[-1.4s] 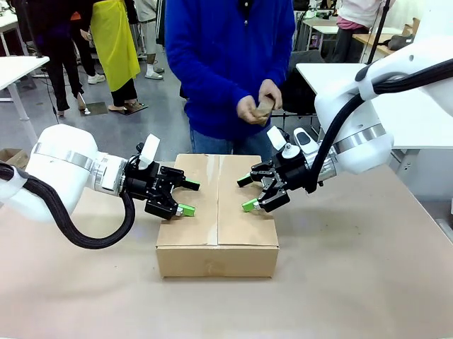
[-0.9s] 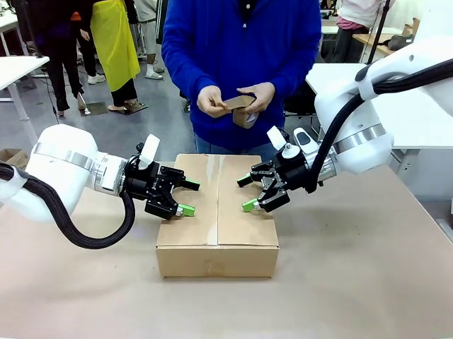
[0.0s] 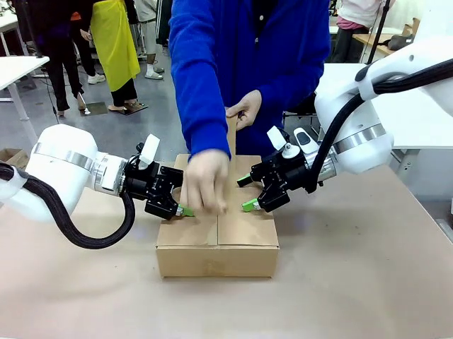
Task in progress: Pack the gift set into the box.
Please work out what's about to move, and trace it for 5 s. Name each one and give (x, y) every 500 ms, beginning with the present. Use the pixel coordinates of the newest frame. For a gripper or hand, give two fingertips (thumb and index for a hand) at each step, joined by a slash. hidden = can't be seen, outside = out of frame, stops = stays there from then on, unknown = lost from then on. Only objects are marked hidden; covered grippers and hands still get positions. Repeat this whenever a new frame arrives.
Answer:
brown packing tape strip: (227, 165) (225, 175) (222, 186) (220, 193) (219, 195) (219, 195) (219, 196) (219, 199) (219, 202) (219, 205) (219, 208)
hand on the left: (224, 210)/(214, 213) (227, 232)/(216, 236) (230, 255)/(219, 260) (246, 255)/(223, 269) (252, 234)/(226, 268) (247, 206)/(226, 246) (245, 188)/(226, 224) (245, 178)/(226, 212) (245, 168)/(226, 200) (244, 157)/(226, 183) (241, 144)/(227, 163)
hand on the right: (226, 114)/(233, 128) (223, 120)/(231, 132) (220, 126)/(230, 136) (219, 128)/(229, 138) (219, 128)/(229, 138) (218, 128)/(229, 139) (219, 130)/(229, 140) (220, 133)/(229, 142) (221, 136)/(230, 144) (224, 137)/(232, 147) (228, 137)/(235, 150)

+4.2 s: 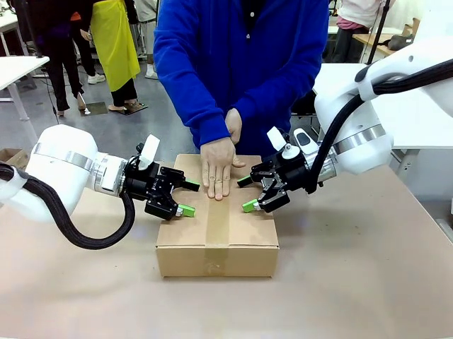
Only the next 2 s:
hand on the left: (245, 165)/(226, 195) (243, 151)/(227, 175) (241, 138)/(228, 155) outside outside
hand on the right: (222, 138)/(230, 145) (225, 137)/(233, 148) (229, 137)/(236, 151) (249, 145)/(254, 156) (268, 154)/(272, 161)
robot's left gripper: (194, 213)/(199, 189) (194, 213)/(199, 188) (194, 213)/(199, 188) (194, 213)/(200, 188) (181, 202)/(187, 177)
robot's right gripper: (238, 187)/(243, 208) (238, 187)/(243, 208) (238, 187)/(243, 208) (238, 187)/(243, 208) (248, 176)/(255, 196)

